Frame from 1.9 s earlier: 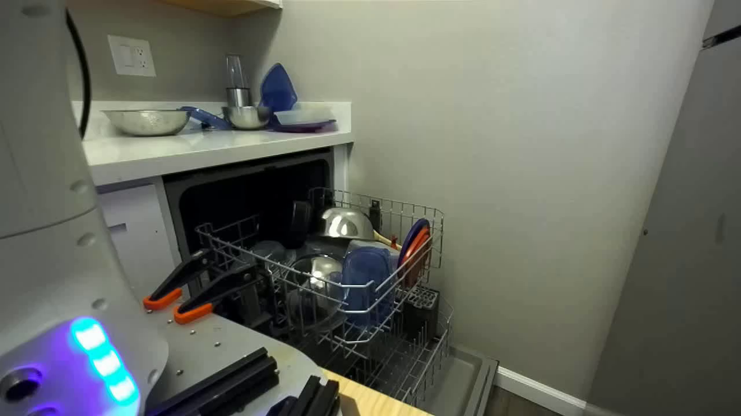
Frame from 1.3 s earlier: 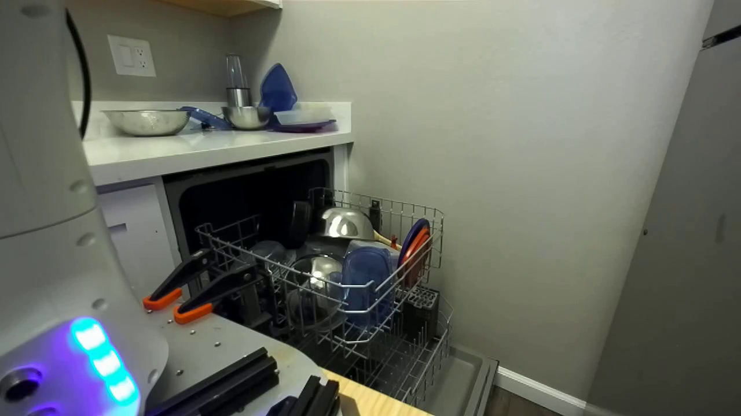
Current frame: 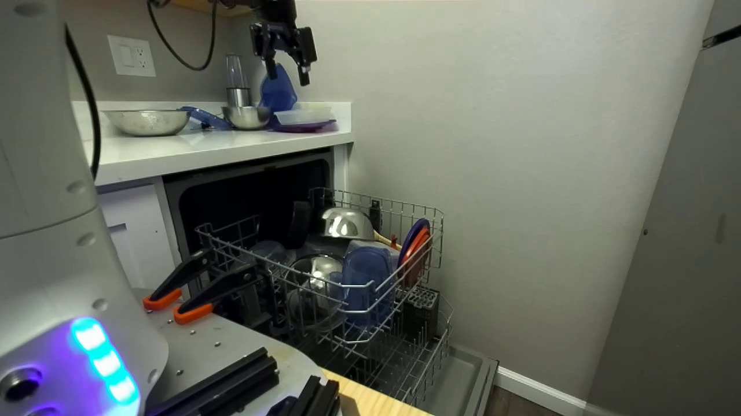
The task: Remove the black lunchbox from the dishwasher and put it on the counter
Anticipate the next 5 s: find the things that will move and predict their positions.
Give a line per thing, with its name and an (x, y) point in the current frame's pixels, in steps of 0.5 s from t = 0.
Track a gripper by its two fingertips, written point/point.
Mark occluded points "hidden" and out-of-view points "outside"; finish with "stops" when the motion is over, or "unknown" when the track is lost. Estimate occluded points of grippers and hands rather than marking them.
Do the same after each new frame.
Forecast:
gripper: (304, 86)/(275, 80) (319, 103)/(292, 97) (319, 105)/(291, 99) (317, 125)/(293, 116) (322, 161)/(301, 150) (314, 175)/(292, 163) (309, 196)/(285, 183) (309, 206)/(283, 194) (311, 208)/(282, 200) (320, 200)/(290, 194) (324, 199)/(294, 194)

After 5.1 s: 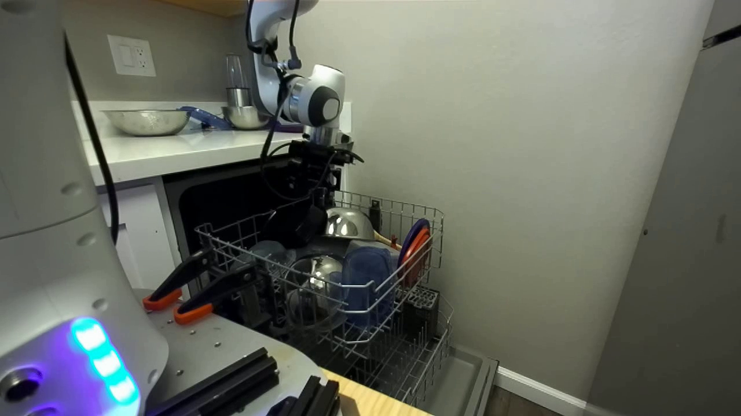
black lunchbox: (294, 225) (294, 225) (294, 225) (293, 225) (289, 221) (286, 215) (288, 206) (289, 196) (301, 187) (322, 170) (340, 125)
gripper: (325, 202)/(295, 197) (332, 212)/(304, 204) (329, 211)/(303, 200) (327, 213)/(302, 202) (313, 213)/(287, 200) (310, 212)/(289, 202) (294, 207)/(284, 202) (276, 187)/(276, 187) (289, 173)/(288, 172) (307, 161)/(306, 160) (322, 121)/(321, 121)

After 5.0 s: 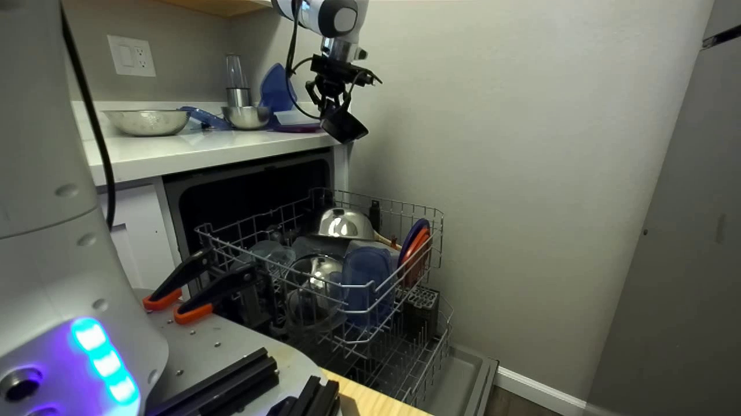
black lunchbox: (340, 125) (305, 113) (269, 101) (231, 103) (223, 111) (229, 115) (236, 123) (243, 129) stops
gripper: (322, 121)/(321, 121) (309, 107)/(308, 107) (260, 94)/(259, 94) (214, 100)/(213, 99) (210, 111)/(209, 111) (217, 116)/(216, 116) (235, 123)/(225, 124) (241, 116)/(218, 116) (261, 96)/(232, 90) (296, 93)/(266, 83) (303, 95)/(272, 84)

